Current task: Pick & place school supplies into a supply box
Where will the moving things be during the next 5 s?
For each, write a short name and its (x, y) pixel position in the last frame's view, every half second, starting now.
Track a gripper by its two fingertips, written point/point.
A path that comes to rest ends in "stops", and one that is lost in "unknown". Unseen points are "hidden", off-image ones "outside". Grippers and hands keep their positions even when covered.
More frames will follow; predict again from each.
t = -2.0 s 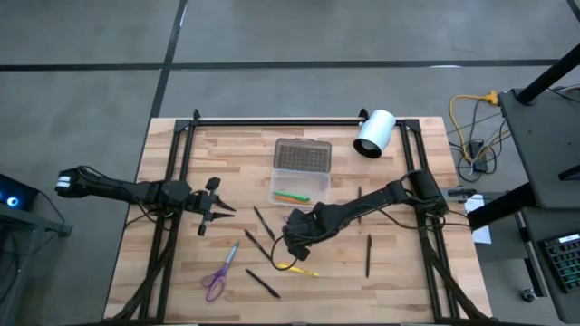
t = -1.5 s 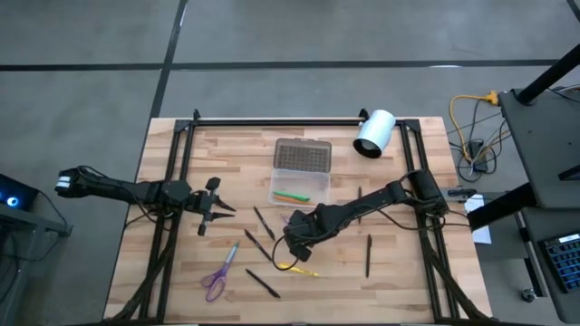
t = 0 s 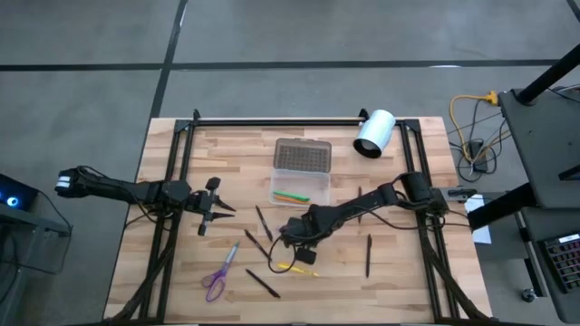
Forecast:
pink pen: (297, 226) (297, 216) (296, 205) (295, 199) stops
robot's right gripper: (308, 237)/(308, 237) (304, 225)/(304, 225) (307, 206)/(307, 206) (310, 196)/(310, 195) (310, 198)/(312, 193) (309, 203)/(311, 199) (311, 225)/(312, 221) (313, 242)/(314, 238) (307, 263)/(308, 259) (301, 279)/(302, 275) (298, 275)/(298, 271)

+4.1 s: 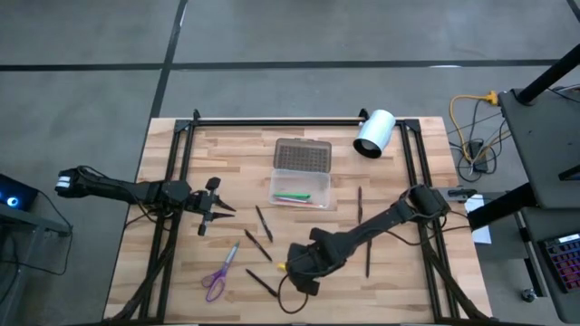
yellow pen: (297, 269) hidden hidden hidden hidden hidden (298, 234) (299, 206) (308, 190) (310, 185) (309, 190)
robot's right gripper: (307, 265)/(308, 261) (298, 281)/(298, 277) (298, 273)/(298, 268) (302, 272)/(303, 268) (304, 269)/(304, 268) (306, 257)/(306, 257) (299, 231)/(299, 231) (305, 207)/(305, 207) (310, 188)/(310, 188) (312, 184)/(313, 183) (312, 184)/(313, 183)

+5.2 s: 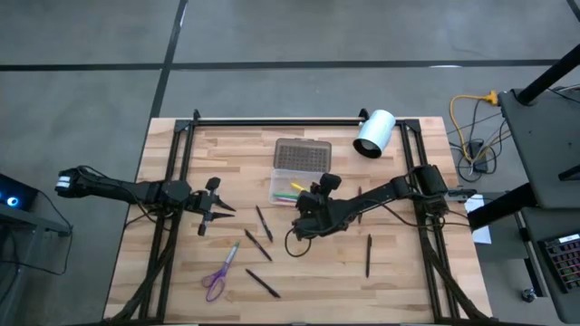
robot's right gripper: (312, 184)/(313, 183) (313, 193)/(313, 191) (317, 216)/(318, 214) (330, 222)/(331, 221) (348, 211)/(350, 210) (359, 210)/(360, 209) (361, 205)/(363, 205) stops

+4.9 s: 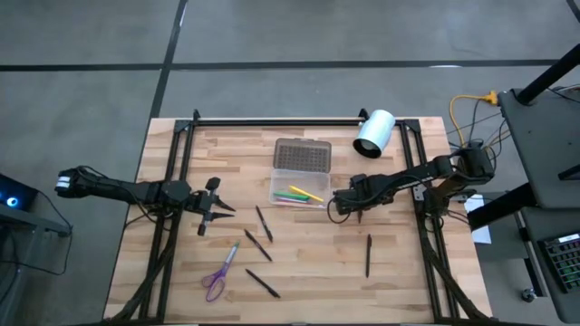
black pen: (360, 205) (359, 204) (358, 203) (353, 198) (341, 189) (326, 185) (313, 187) (311, 187) (308, 185) (303, 180) (302, 178)
robot's right gripper: (358, 204)/(360, 203) (360, 206)/(361, 206) (360, 204)/(360, 204) (354, 200)/(354, 200) (337, 184)/(337, 184) (328, 181)/(328, 181) (308, 186)/(308, 186) (307, 186)/(307, 186) (306, 189)/(307, 185) (306, 189)/(307, 185) (307, 195)/(308, 191)

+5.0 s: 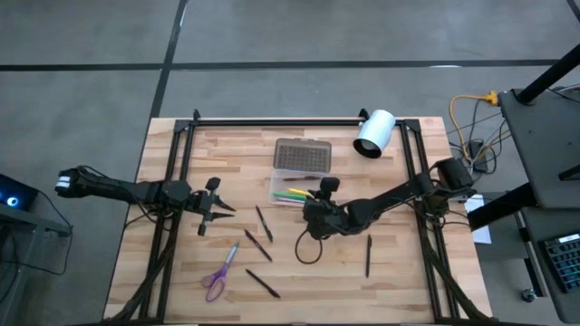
black pen: (368, 255) (368, 255) (368, 255) (368, 255) (368, 255) (368, 255) (367, 255) (366, 249) (357, 226) (340, 199) (320, 192)
robot's right gripper: (307, 195)/(308, 191) (323, 224)/(324, 220) (342, 240)/(344, 238) (355, 248)/(358, 247) (362, 255)/(365, 254) (367, 255)/(370, 255) (367, 256)/(369, 255) (369, 254)/(369, 254) (362, 230)/(362, 230) (339, 198)/(339, 198) (317, 188)/(317, 188)

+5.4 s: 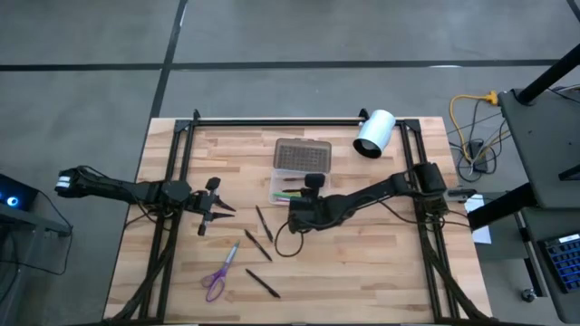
black pen: (303, 191) (303, 187) (293, 183) stops
robot's right gripper: (302, 189)/(302, 189) (302, 187)/(302, 186) (301, 188)/(302, 185) (301, 188)/(302, 185) (301, 188)/(301, 185) (300, 205)/(300, 201) (307, 202)/(307, 198) (321, 197)/(322, 194) (337, 192)/(338, 187) (335, 188)/(336, 184) (335, 196)/(335, 192)

